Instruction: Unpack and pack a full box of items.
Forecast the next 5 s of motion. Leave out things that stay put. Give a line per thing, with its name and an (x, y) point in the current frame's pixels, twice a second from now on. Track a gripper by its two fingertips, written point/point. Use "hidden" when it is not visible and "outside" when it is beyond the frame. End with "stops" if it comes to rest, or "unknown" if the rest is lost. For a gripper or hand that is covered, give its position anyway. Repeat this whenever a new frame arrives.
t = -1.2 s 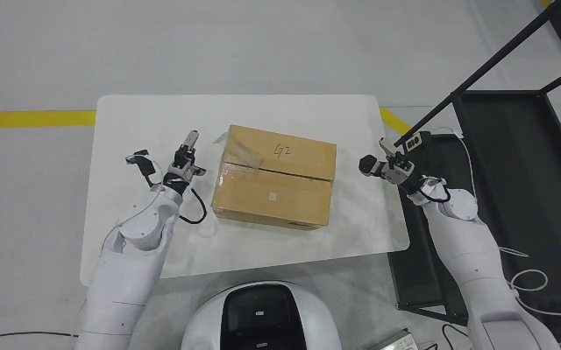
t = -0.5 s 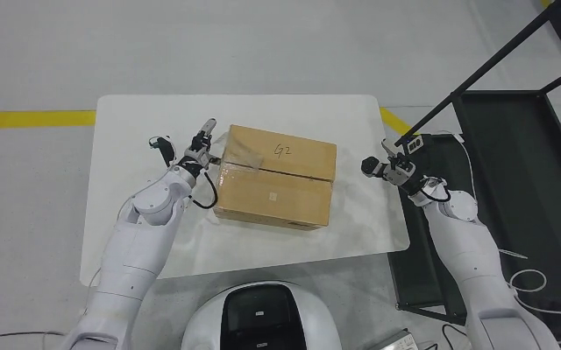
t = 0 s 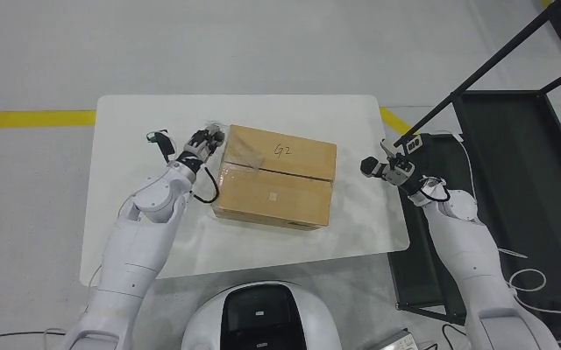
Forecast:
clear packing tape strip: (238, 152) (248, 151) (255, 156) (261, 161) (267, 165) stops
robot's left gripper: (219, 129)/(217, 123) (248, 131)/(248, 131) (272, 144)/(272, 144) (284, 163)/(299, 152) (286, 168)/(305, 152) (258, 156)/(268, 136) (202, 152)/(209, 133) (161, 152)/(172, 129) (134, 159)/(151, 142) (124, 153)/(135, 130) (124, 153)/(135, 130)
robot's right gripper: (385, 139)/(361, 161) (383, 140)/(359, 161) (395, 142)/(369, 163) (393, 142)/(367, 163) (394, 141)/(369, 162) (394, 135)/(368, 156) (387, 124)/(357, 147) (370, 119)/(341, 145) (319, 110)/(307, 143) (319, 110)/(306, 143) (258, 120)/(255, 159)

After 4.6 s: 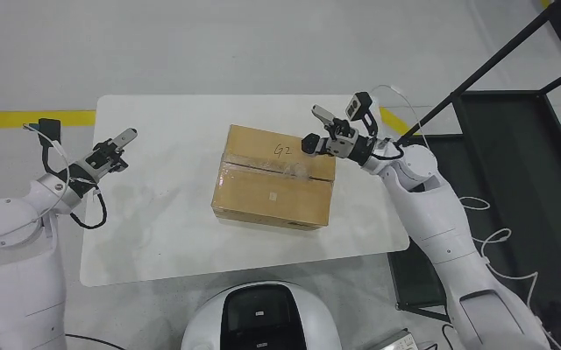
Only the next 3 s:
robot's right gripper: (316, 105)/(301, 141) (246, 125)/(248, 161) (217, 127)/(227, 159) (224, 127)/(238, 160) (259, 131)/(272, 164) (300, 134)/(311, 166) (356, 123)/(356, 156)

